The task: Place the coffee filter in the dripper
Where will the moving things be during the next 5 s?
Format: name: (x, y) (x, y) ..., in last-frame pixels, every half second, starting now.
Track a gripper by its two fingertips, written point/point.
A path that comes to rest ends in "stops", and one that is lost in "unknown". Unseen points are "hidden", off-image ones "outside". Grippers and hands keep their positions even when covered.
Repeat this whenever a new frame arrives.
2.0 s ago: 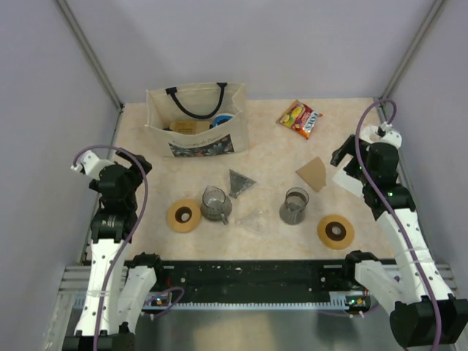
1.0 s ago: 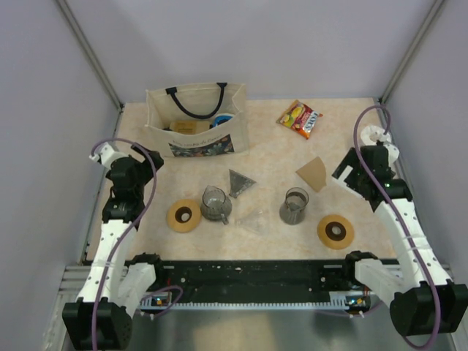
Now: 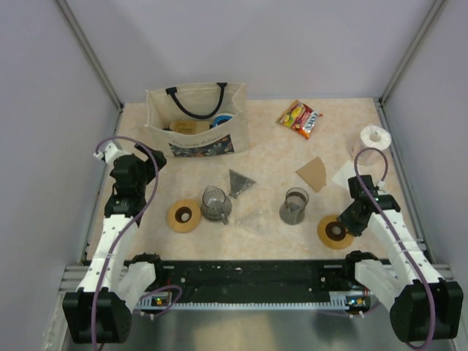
wooden ring holder: (336, 232) (336, 232) (340, 194) (298, 153) (266, 156) (258, 167) (259, 168) (258, 164) (270, 164) (294, 179) (298, 191)
robot's left gripper: (144, 170)/(160, 153) (143, 170)/(159, 153) (143, 169)/(160, 153) (188, 153)/(200, 145) (231, 153)/(229, 165) (244, 157)/(240, 165) (247, 168)/(246, 169) (242, 170)/(241, 172) (251, 155)/(251, 155) (283, 178)/(284, 177) (289, 189)/(290, 187)
robot's right gripper: (342, 225)/(348, 231) (339, 233)/(342, 237) (346, 204)/(347, 205) (309, 141)/(310, 141) (264, 153)/(264, 153) (255, 169)/(254, 169) (252, 169)/(251, 169) (283, 139)/(280, 139) (341, 139)/(364, 148) (356, 153)/(382, 167) (354, 154)/(380, 167)

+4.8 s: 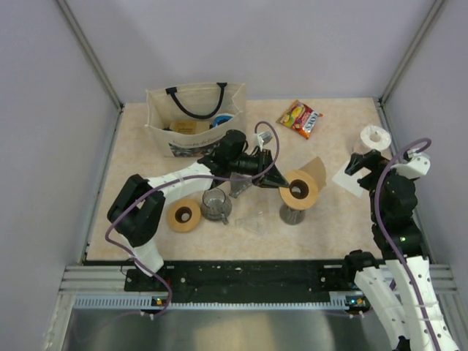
wooden ring holder: (298, 189) (298, 193) (298, 196) stops
robot's left gripper: (287, 186)/(289, 185) (289, 191)/(291, 189) (288, 193)/(290, 192) (282, 200)/(289, 195) (274, 195)/(290, 189) (244, 160)/(264, 159) (194, 167)/(215, 159) (190, 165)/(210, 156) (186, 164)/(207, 155) (184, 165)/(205, 156) (202, 169)/(222, 162)
robot's right gripper: (355, 153)/(381, 167) (353, 154)/(379, 167) (353, 154)/(379, 167) (352, 155)/(378, 168) (352, 155)/(378, 168) (341, 158)/(366, 169) (318, 173)/(341, 183) (313, 172)/(333, 180) (313, 175)/(328, 181) (314, 174)/(328, 180) (323, 165)/(339, 172)

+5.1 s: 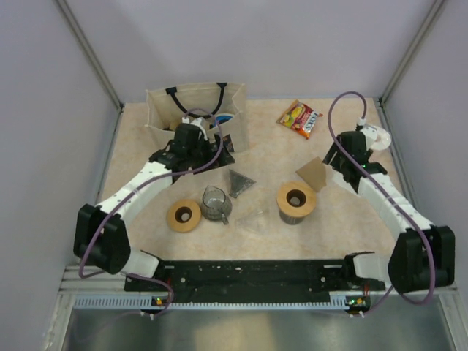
clear glass dripper cone: (252, 222) (252, 222) (252, 222) (252, 222) (252, 222) (252, 222) (252, 222) (252, 222) (252, 221) (254, 197) (267, 172)
robot's left gripper: (212, 167)/(233, 161) (220, 170)/(241, 165) (222, 173)/(243, 169) (223, 176)/(244, 172) (231, 177)/(253, 176) (241, 209)/(261, 214) (244, 210)/(260, 216) (245, 215)/(256, 219) (247, 215)/(248, 215) (237, 193)/(238, 193) (277, 163)/(277, 163)
robot's right gripper: (330, 158)/(347, 166) (346, 158)/(365, 168) (348, 158)/(366, 168) (348, 158)/(367, 168) (349, 157)/(368, 167) (350, 157)/(369, 168) (350, 158)/(369, 168) (349, 159)/(369, 169) (349, 159)/(369, 169) (349, 157)/(373, 170) (336, 156)/(360, 165)

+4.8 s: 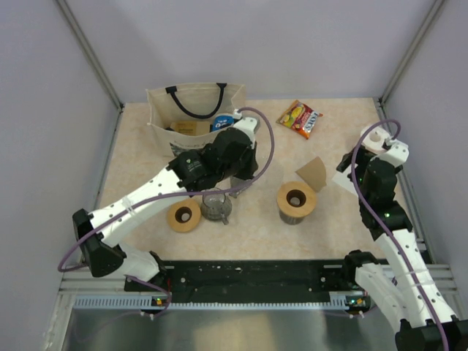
clear glass dripper cone: (259, 168) (283, 180) (299, 189) stops
robot's left gripper: (256, 167)/(257, 167) (288, 176)/(289, 176) (293, 180)/(293, 180) (292, 182)/(292, 183) (292, 182)/(292, 183) (293, 182)/(293, 182) (294, 181)/(294, 181) (293, 181)/(294, 182) (291, 183)/(295, 185) (284, 183)/(296, 188) (278, 179)/(298, 188)
robot's right gripper: (346, 155)/(370, 167) (322, 153)/(344, 157) (320, 159)/(342, 163) (310, 170)/(329, 171) (307, 180)/(321, 181) (308, 188)/(311, 188) (310, 187)/(312, 187) (310, 186)/(312, 187) (310, 185)/(314, 186) (308, 185)/(316, 187) (305, 173)/(320, 176)

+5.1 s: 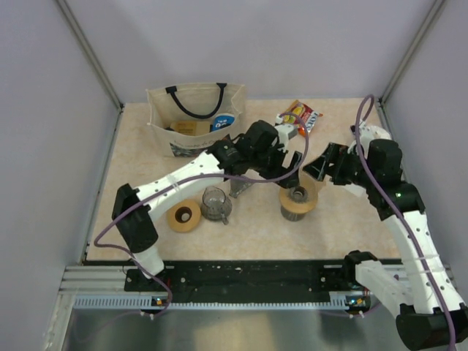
white paper coffee filter: (350, 178) (350, 178) (350, 178) (350, 178) (349, 178) (348, 178) (336, 163) (315, 137) (299, 139) (286, 150) (273, 161)
robot's left gripper: (277, 173)/(298, 184) (209, 139)/(235, 139) (190, 152)/(214, 148) (190, 156)/(214, 152) (192, 157)/(216, 154) (191, 157)/(215, 153) (195, 157)/(217, 154) (206, 155)/(227, 153) (233, 150)/(244, 155) (249, 160)/(255, 168) (251, 169)/(257, 179)
robot's right gripper: (305, 167)/(323, 169) (326, 147)/(353, 154) (337, 155)/(363, 165) (332, 171)/(352, 178) (334, 173)/(352, 180) (341, 174)/(348, 177) (344, 174)/(345, 174) (326, 132)/(327, 132) (281, 162)/(281, 162) (277, 165)/(277, 165) (277, 163)/(277, 163)

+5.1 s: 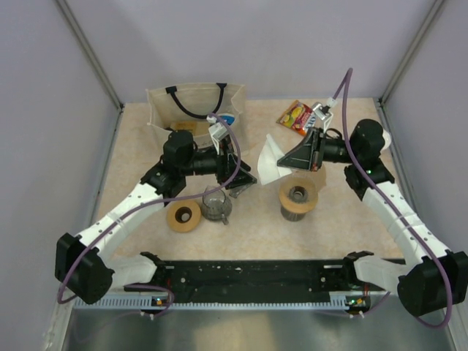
white paper coffee filter: (272, 162) (272, 162) (270, 161) (269, 161) (268, 160) (268, 160) (268, 159) (268, 158) (267, 159) (265, 160) (257, 148)
robot's left gripper: (251, 169)/(257, 179) (253, 169)/(258, 179) (254, 169)/(259, 177) (256, 168)/(259, 175) (250, 170)/(255, 178) (252, 170)/(256, 178) (251, 170)/(256, 177) (254, 169)/(257, 175) (256, 167)/(259, 172) (259, 169)/(259, 169) (251, 163)/(251, 163)
robot's right gripper: (277, 162)/(277, 162) (276, 162)/(276, 162) (275, 162)/(275, 162) (273, 162)/(273, 162) (273, 162)/(273, 162) (273, 162)/(273, 162) (272, 161)/(272, 160) (272, 160)/(272, 160) (272, 161)/(272, 160) (269, 163)/(269, 163) (268, 155)/(278, 151)

